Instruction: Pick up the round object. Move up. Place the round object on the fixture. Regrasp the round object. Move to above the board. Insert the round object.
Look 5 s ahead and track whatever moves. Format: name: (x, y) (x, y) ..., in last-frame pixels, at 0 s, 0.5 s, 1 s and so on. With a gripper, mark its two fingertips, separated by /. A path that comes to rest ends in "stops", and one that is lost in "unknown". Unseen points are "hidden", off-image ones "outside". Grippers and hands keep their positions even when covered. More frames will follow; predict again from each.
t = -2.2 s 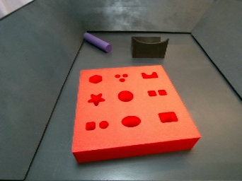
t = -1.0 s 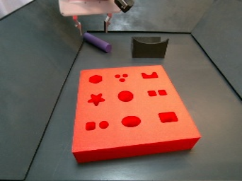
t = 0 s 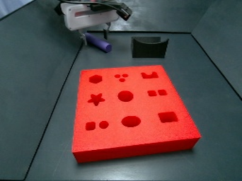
purple cylinder: (98, 42) (99, 42) (98, 42) (97, 43) (96, 43) (96, 38) (96, 30) (95, 19) (94, 8) (99, 4) (105, 1)
gripper: (106, 39)/(88, 44) (112, 45)/(95, 50) (109, 47)/(99, 50) (106, 49)/(98, 51) (105, 49)/(97, 51) (105, 43)/(97, 45) (105, 35)/(97, 37) (105, 25)/(96, 27) (104, 14)/(94, 16) (103, 1)/(93, 3) outside/(103, 1)

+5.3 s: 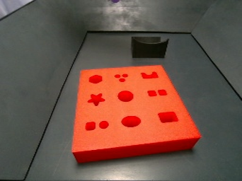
purple cylinder: (109, 0) (123, 0) (137, 0) (144, 4) (152, 7) (151, 11) (151, 20) (149, 35) (148, 37) stops
gripper: outside/(111, 0) outside/(122, 1) (144, 5)/(132, 6) (154, 8)/(142, 8) (162, 8)/(149, 8) (162, 7)/(149, 7) (160, 23)/(148, 23) (158, 39)/(147, 39) (168, 29)/(142, 28) (172, 8)/(144, 7) outside

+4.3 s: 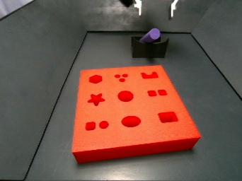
gripper: (171, 17)/(143, 16) (179, 1)/outside outside outside outside outside outside outside (171, 4)/(144, 3) (167, 25)/(142, 25) (159, 36)/(148, 36)

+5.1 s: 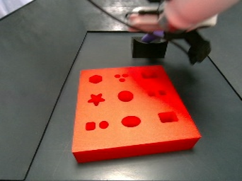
purple cylinder: (150, 37) (164, 13) (170, 0) (160, 0) (133, 0) (120, 0) (115, 1) (121, 19) (125, 50) (122, 63) (123, 71)
gripper: (161, 33)/(150, 33) (172, 9)/(160, 9) outside outside outside outside outside outside (137, 37)/(116, 36) (143, 45)/(122, 44) (141, 49)/(121, 47)

